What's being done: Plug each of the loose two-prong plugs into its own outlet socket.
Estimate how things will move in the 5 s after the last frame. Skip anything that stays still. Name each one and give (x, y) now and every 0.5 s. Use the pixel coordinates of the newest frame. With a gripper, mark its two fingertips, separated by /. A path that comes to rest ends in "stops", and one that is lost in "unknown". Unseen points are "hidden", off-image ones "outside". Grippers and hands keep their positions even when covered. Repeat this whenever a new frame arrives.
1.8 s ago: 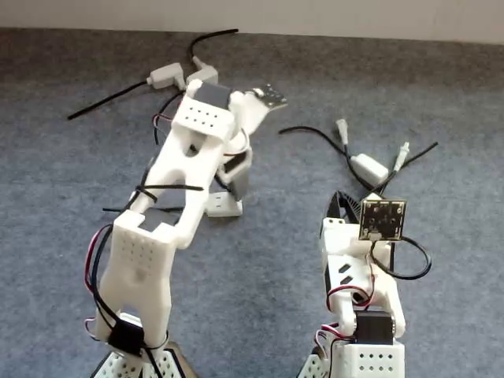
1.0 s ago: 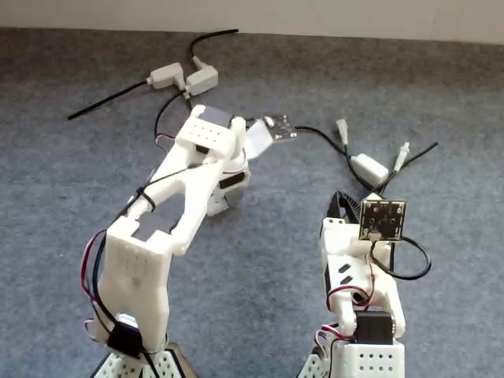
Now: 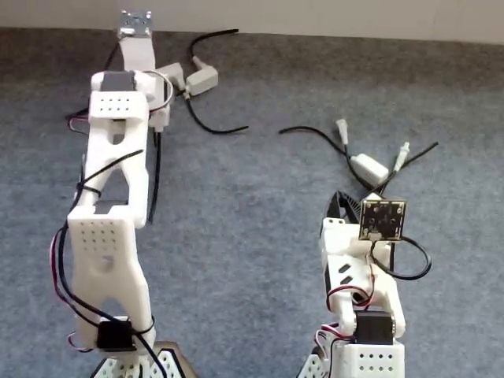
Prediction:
left gripper: (161, 118)/(151, 118) (124, 66)/(102, 75) (85, 42)/(55, 54) (115, 80)/(82, 86) (176, 133)/(140, 131) (198, 156)/(162, 150) (202, 160)/(166, 152) (206, 163)/(170, 153) stops
right gripper: (337, 191)/(341, 192) (337, 191)/(341, 192) (337, 191)/(341, 192) (338, 192)/(350, 194) (353, 202)/(382, 210) (364, 209)/(398, 218) (364, 210)/(398, 214) (364, 211)/(398, 209) (363, 208)/(393, 205) (363, 206)/(388, 200) (350, 186)/(368, 182)

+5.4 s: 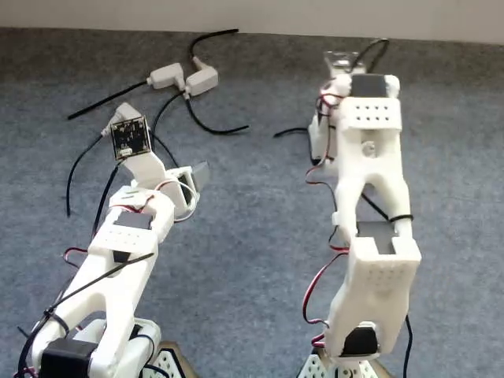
white two-prong plug: hidden hidden (240, 163) (239, 160) (239, 160) (239, 160) hidden hidden (258, 156) stops
white two-prong plug: hidden hidden hidden (254, 198) hidden (254, 191) hidden hidden hidden (291, 167) (291, 167)
white outlet socket: hidden hidden hidden hidden (291, 251) (291, 251) (291, 251) (293, 246) (296, 236) stops
right gripper: (335, 161)/(344, 160) (295, 190)/(304, 187) (267, 221)/(276, 216) (288, 261)/(298, 255) (266, 223)/(288, 214) (254, 183)/(277, 175) (254, 192)/(272, 185) (261, 178)/(272, 174) (269, 161)/(282, 158) (275, 160)/(295, 156) (273, 165)/(297, 161)

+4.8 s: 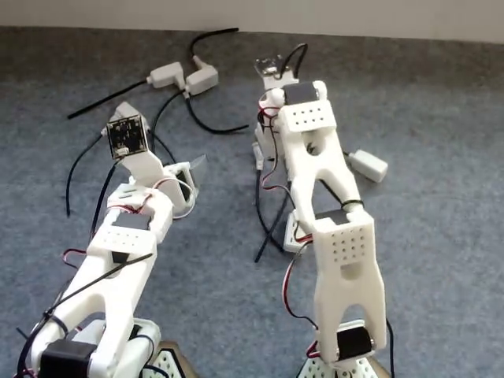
white two-prong plug: (291, 167) hidden (289, 165) hidden hidden hidden hidden hidden hidden hidden (304, 232)
white outlet socket: (296, 233) (294, 233) (287, 230) stops
left gripper: (206, 155)/(169, 149) (206, 155)/(169, 149) (206, 155)/(169, 149) (206, 155)/(169, 149) (206, 155)/(169, 149) (220, 154)/(187, 147) (243, 151)/(216, 144) (267, 149)/(245, 142) (272, 163)/(257, 155) (267, 164)/(252, 157) (277, 173)/(257, 168)
right gripper: (273, 161)/(297, 158) (273, 171)/(297, 166) (279, 167)/(295, 164) (282, 140)/(294, 138) (276, 121)/(288, 118) (275, 139)/(287, 135) (281, 174)/(292, 169) (287, 209)/(297, 202) (287, 209)/(298, 202) (283, 197)/(306, 183) (287, 195)/(311, 180)

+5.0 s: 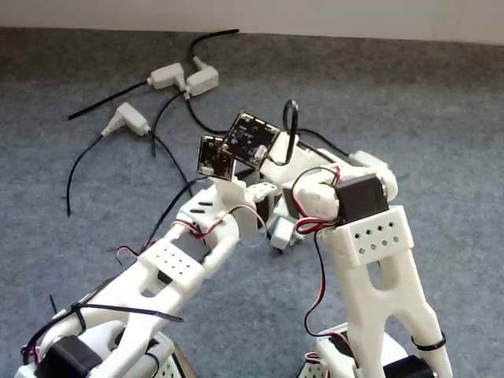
left gripper: (277, 173)/(257, 168) (269, 169)/(239, 166) (287, 191)/(261, 184) (306, 214)/(284, 202) (324, 236)/(307, 220) (322, 240)/(303, 224) (319, 243)/(299, 227) (317, 249)/(298, 228) (313, 240)/(300, 226) stops
right gripper: (287, 195)/(311, 180) (332, 197)/(354, 181) (362, 210)/(386, 200) (393, 223)/(417, 218) (424, 236)/(449, 236) (423, 239)/(448, 239) (422, 241)/(447, 241) (426, 243)/(451, 243) stops

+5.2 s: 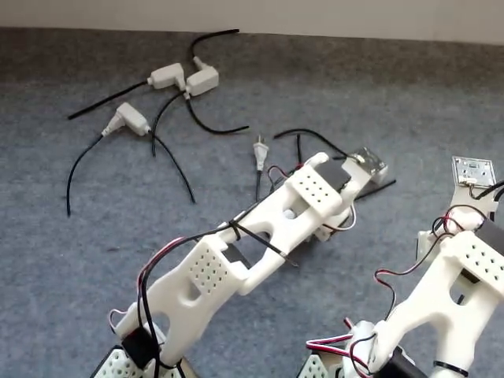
white two-prong plug: hidden hidden hidden hidden (261, 145) (260, 158) (241, 162) (243, 170) (246, 174) (249, 176) (252, 178)
left gripper: (313, 235)/(302, 224) (314, 196)/(304, 187) (305, 160)/(295, 153) (281, 143)/(271, 139) (268, 148)/(257, 147) (267, 157)/(256, 159) (247, 155)/(239, 163) (247, 163)/(241, 171) (251, 167)/(244, 175) (255, 169)/(247, 177) (257, 171)/(249, 179)
right gripper: (426, 243)/(451, 243) (434, 248)/(459, 249) (439, 252)/(463, 254) (422, 253)/(445, 255) (381, 250)/(403, 250) (343, 238)/(365, 235) (319, 235)/(341, 229) (290, 210)/(313, 203) (286, 200)/(308, 192) (285, 192)/(307, 185) (285, 197)/(308, 189)

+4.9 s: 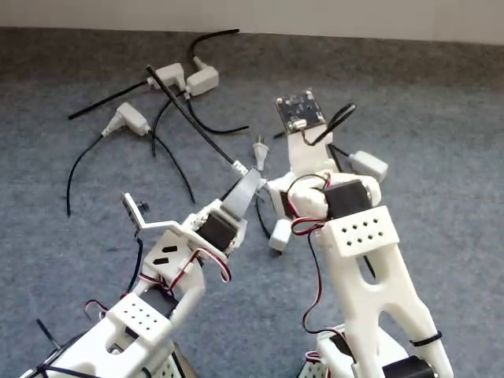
white two-prong plug: (250, 177) (256, 180) (252, 175) (249, 173) (251, 173) (248, 172) (235, 169) (223, 166) (195, 165) (157, 165) (135, 165)
left gripper: (256, 170)/(248, 178) (261, 173)/(254, 181) (259, 169)/(251, 177) (257, 166)/(249, 175) (260, 167)/(252, 174) (257, 166)/(248, 172) (244, 163)/(235, 168) (231, 160)/(222, 164) (202, 158)/(194, 162) (163, 157)/(156, 162) (140, 157)/(133, 161)
right gripper: (286, 194)/(309, 186) (282, 210)/(305, 202) (283, 195)/(306, 187) (285, 185)/(307, 177) (286, 182)/(309, 174) (291, 177)/(314, 170) (300, 167)/(324, 162) (309, 158)/(335, 155) (306, 175)/(331, 172) (294, 210)/(317, 205) (287, 232)/(310, 225)

